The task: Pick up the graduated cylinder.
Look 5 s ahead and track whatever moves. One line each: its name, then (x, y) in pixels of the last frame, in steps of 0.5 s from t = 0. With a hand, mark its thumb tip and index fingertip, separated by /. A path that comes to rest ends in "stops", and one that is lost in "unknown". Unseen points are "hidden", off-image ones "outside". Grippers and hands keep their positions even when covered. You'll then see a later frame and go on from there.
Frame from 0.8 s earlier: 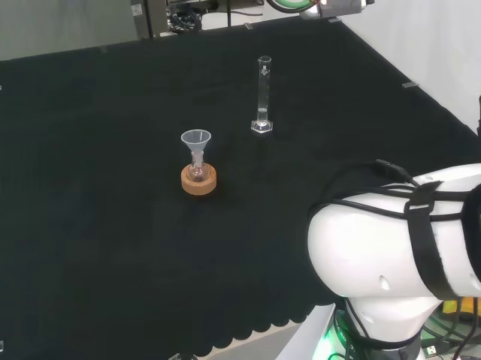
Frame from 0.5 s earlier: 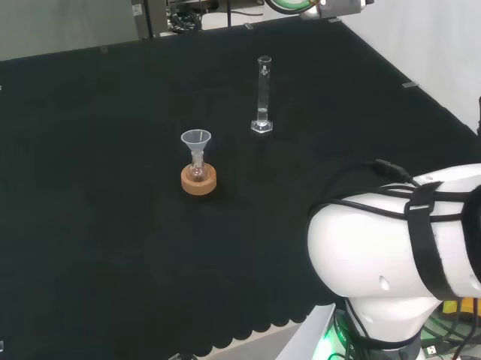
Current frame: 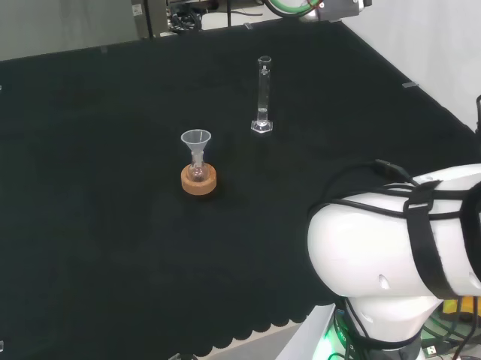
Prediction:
five-fingered robot hand: outside outside outside (254, 17)/(274, 2) (266, 21)/(285, 2) (276, 28)/(294, 6) (276, 49)/(291, 23) (277, 69)/(288, 39) (273, 83)/(279, 52) (267, 92)/(270, 61) (262, 94)/(263, 67)

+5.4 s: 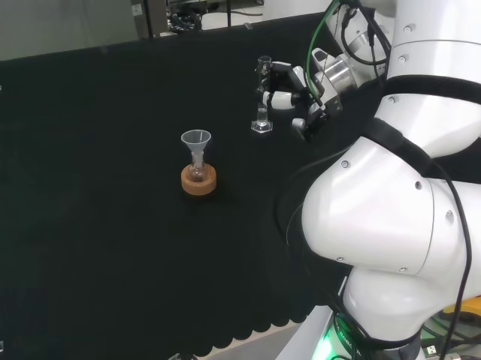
five-fingered robot hand: (259, 94)/(259, 69) (259, 93)/(258, 69) (258, 92)/(257, 68) (256, 94)/(254, 73) (254, 97)/(252, 77) (254, 96)/(250, 76) (253, 95)/(248, 74) (256, 96)/(252, 75) (258, 97)/(254, 79) (259, 98)/(255, 83) (260, 93)/(257, 83)

